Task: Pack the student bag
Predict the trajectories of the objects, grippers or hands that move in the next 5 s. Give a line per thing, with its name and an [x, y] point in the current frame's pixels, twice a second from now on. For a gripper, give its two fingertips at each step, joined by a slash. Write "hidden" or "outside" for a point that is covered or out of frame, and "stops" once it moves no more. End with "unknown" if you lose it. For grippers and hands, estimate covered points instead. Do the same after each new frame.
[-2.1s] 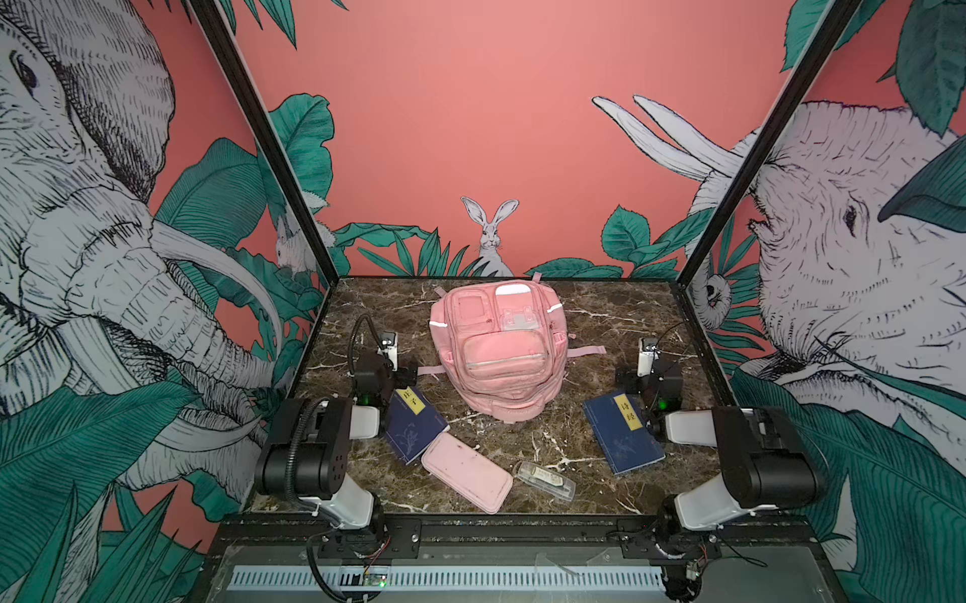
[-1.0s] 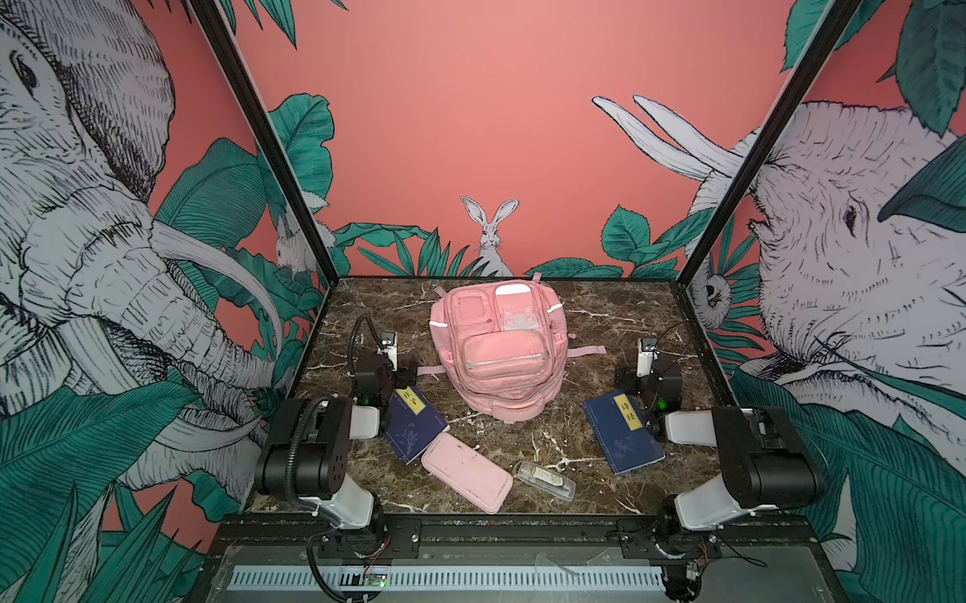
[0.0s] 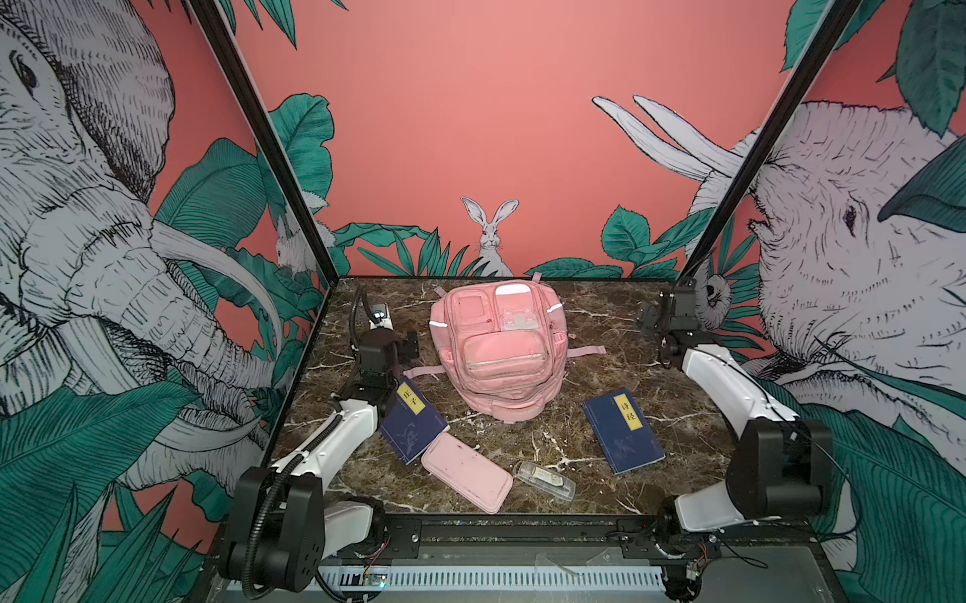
pink backpack: [500, 347] [500, 347] [500, 347] [503, 348] [511, 347] [517, 345] [518, 345] [519, 345] [516, 342] [507, 335] [501, 332]
left gripper: [418, 339]/[417, 354] [451, 345]/[451, 365] [461, 363]/[460, 382] [466, 368]/[465, 385] [469, 360]/[469, 374] [470, 347]/[470, 363] [475, 353]/[475, 371] [483, 373]/[483, 389] [467, 367]/[466, 378] [451, 350]/[449, 358] [446, 341]/[444, 348]
right gripper: [640, 314]/[638, 329] [593, 320]/[593, 336] [563, 332]/[560, 349] [562, 346]/[560, 361] [561, 358]/[559, 371] [566, 354]/[564, 370] [578, 343]/[578, 361] [585, 341]/[585, 357] [587, 345]/[588, 360] [571, 354]/[572, 368] [555, 360]/[558, 372]

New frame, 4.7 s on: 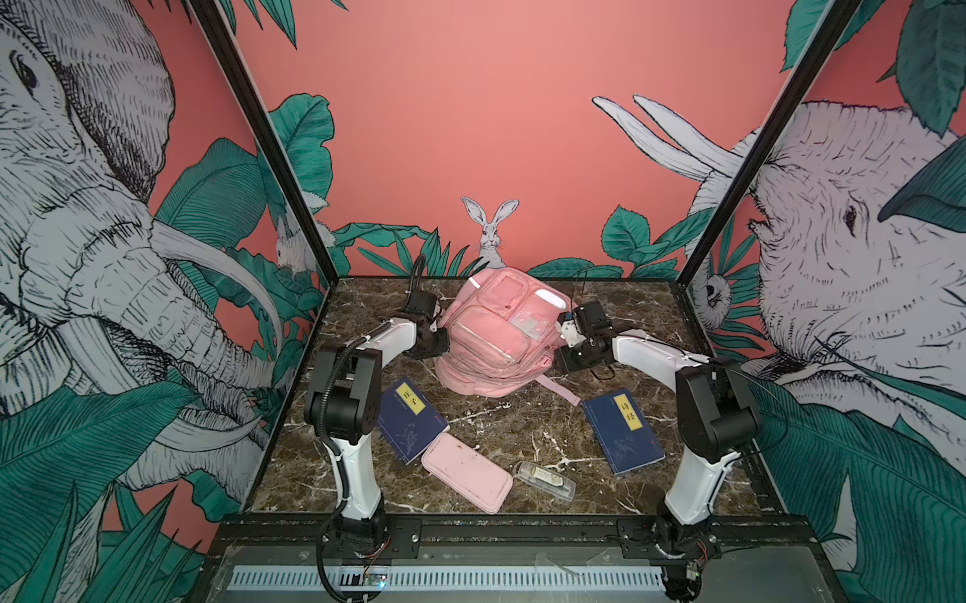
left gripper: [448, 342]/[447, 350] [444, 339]/[442, 347] [444, 339]/[442, 347] [444, 339]/[442, 347] [444, 339]/[442, 347] [444, 340]/[442, 348] [443, 342]/[441, 349] [442, 344]/[441, 352] [446, 352]/[444, 359] [465, 366]/[464, 373] [487, 372]/[486, 379]
right gripper: [555, 357]/[557, 371] [555, 362]/[558, 374] [552, 362]/[555, 373] [550, 362]/[553, 372] [549, 365]/[553, 375] [547, 367]/[552, 378] [526, 376]/[532, 386] [489, 387]/[495, 397] [489, 382]/[494, 393] [512, 369]/[517, 380] [518, 370]/[523, 380]

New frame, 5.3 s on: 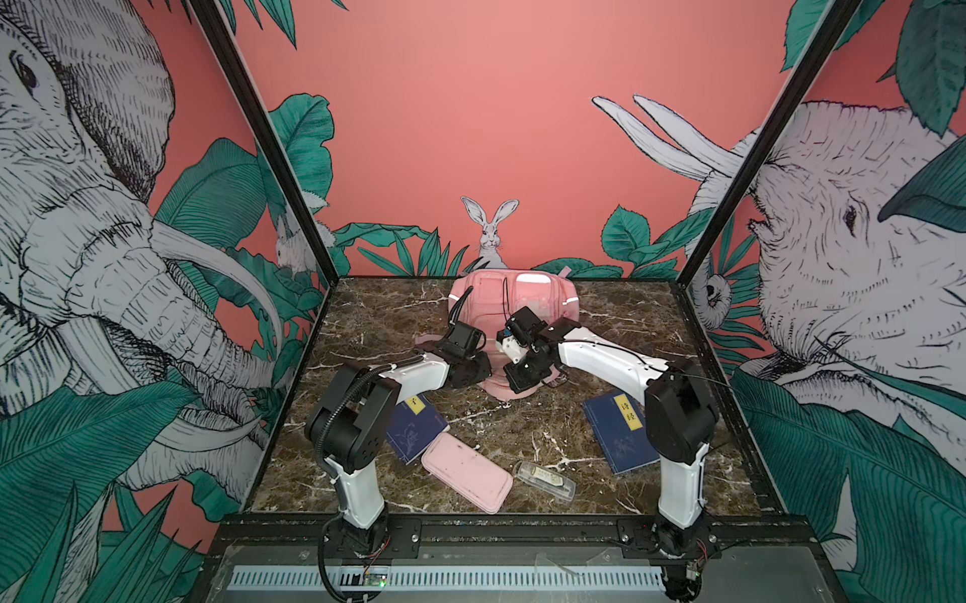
pink backpack: [513, 330] [526, 332] [527, 335] [527, 336] [518, 337] [498, 334] [494, 336] [488, 335] [477, 330] [472, 328] [482, 332]
left gripper: [491, 368]/[489, 375] [487, 356]/[485, 365] [479, 310]/[479, 324] [486, 316]/[485, 326] [472, 322]/[471, 331] [453, 326]/[451, 334] [447, 329]/[445, 336] [444, 335]/[442, 343] [444, 345]/[442, 352] stops
right gripper: [507, 378]/[513, 389] [498, 383]/[503, 393] [513, 388]/[517, 399] [517, 392]/[522, 402] [515, 389]/[520, 400] [499, 388]/[504, 398] [473, 385]/[476, 395] [471, 381]/[473, 390] [495, 379]/[497, 389] [503, 381]/[506, 391] [491, 384]/[494, 394]

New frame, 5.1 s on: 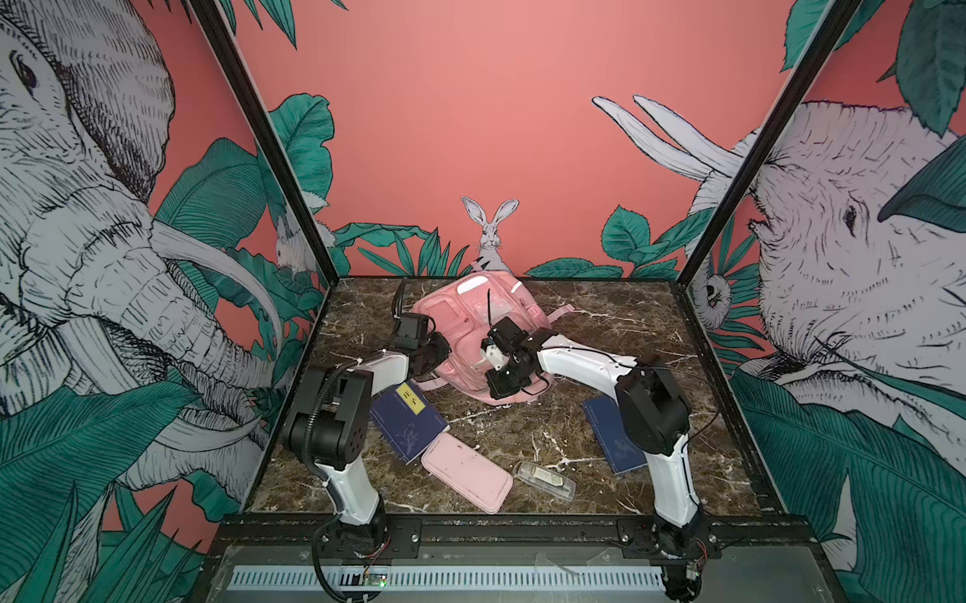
pink backpack: [485, 333] [497, 323] [497, 324] [497, 323] [498, 322] [514, 322] [520, 322] [521, 323] [522, 323] [520, 325] [515, 327]
left gripper: [450, 348]/[448, 356] [475, 340]/[475, 351] [500, 354]/[500, 365] [505, 355]/[505, 365] [504, 351]/[503, 362] [484, 338]/[483, 350] [478, 344]/[476, 355] [480, 352]/[478, 362] [480, 353]/[478, 363] [476, 353]/[474, 363] [467, 353]/[467, 363]
right gripper: [489, 384]/[492, 395] [529, 367]/[533, 377] [534, 377]/[537, 388] [527, 379]/[530, 391] [518, 380]/[521, 392] [537, 373]/[540, 384] [546, 372]/[549, 384] [530, 374]/[533, 386] [505, 372]/[508, 384] [489, 371]/[492, 382] [483, 369]/[486, 381]

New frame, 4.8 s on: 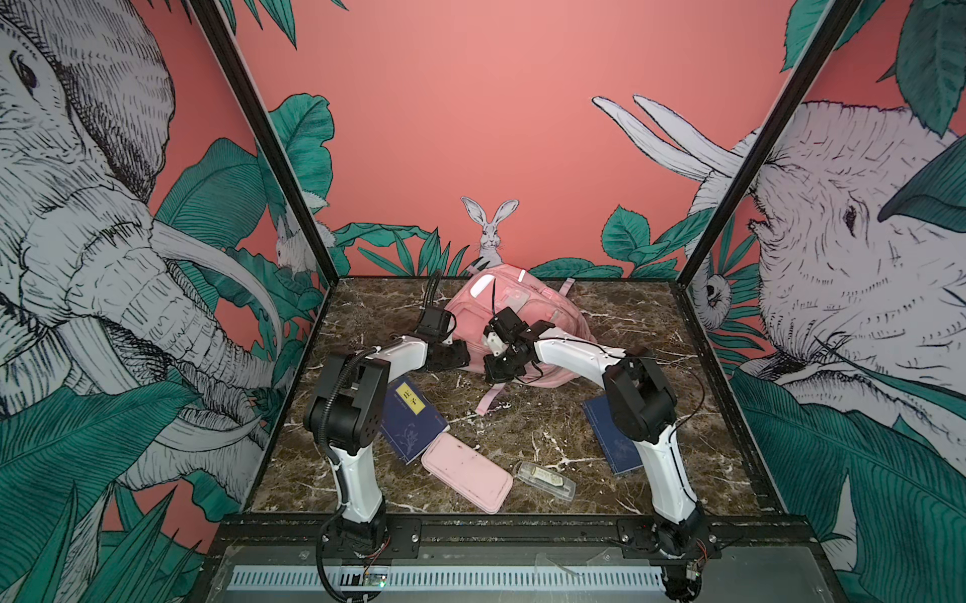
left gripper: [469, 353]/[468, 363] [465, 351]/[465, 362] [468, 338]/[469, 356] [462, 341]/[463, 360] [440, 360]/[443, 380] [409, 385]/[413, 403] [400, 409]/[406, 424] [399, 429]/[401, 444] [392, 427]/[394, 442] [395, 421]/[398, 434] [400, 418]/[401, 430]
right gripper: [485, 369]/[488, 380] [482, 370]/[485, 382] [488, 374]/[491, 390] [512, 360]/[512, 380] [515, 365]/[519, 386] [488, 376]/[497, 397] [441, 392]/[453, 410] [427, 394]/[434, 409] [423, 395]/[430, 409] [427, 392]/[435, 404] [430, 392]/[436, 403]

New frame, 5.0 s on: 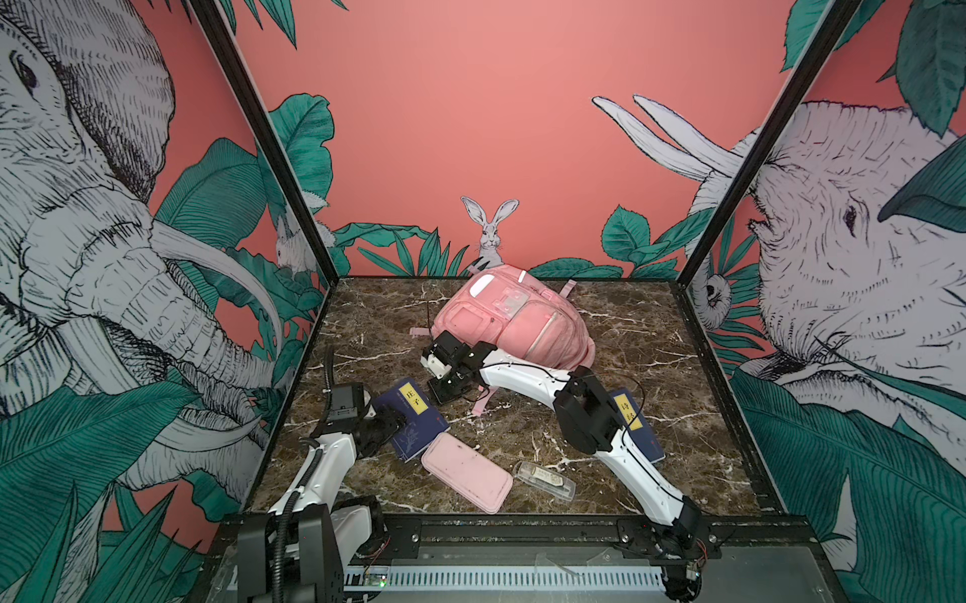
dark blue book with yellow label: [409, 419] [415, 415] [420, 411] [421, 409] [421, 404] [424, 381] [437, 364] [452, 357] [464, 354] stops
left gripper: [400, 418]/[401, 430] [406, 412]/[408, 422] [411, 407]/[411, 415] [412, 406]/[412, 412] [410, 402]/[410, 407] [411, 382]/[411, 386] [423, 364]/[423, 369] [437, 356]/[437, 361] [449, 353]/[449, 357] stops
right gripper: [430, 392]/[436, 403] [434, 392]/[440, 403] [438, 393]/[444, 404] [439, 393]/[445, 404] [439, 392]/[445, 403] [460, 369]/[467, 380] [473, 356]/[480, 368] [473, 352]/[479, 362] [471, 346]/[475, 354] stops

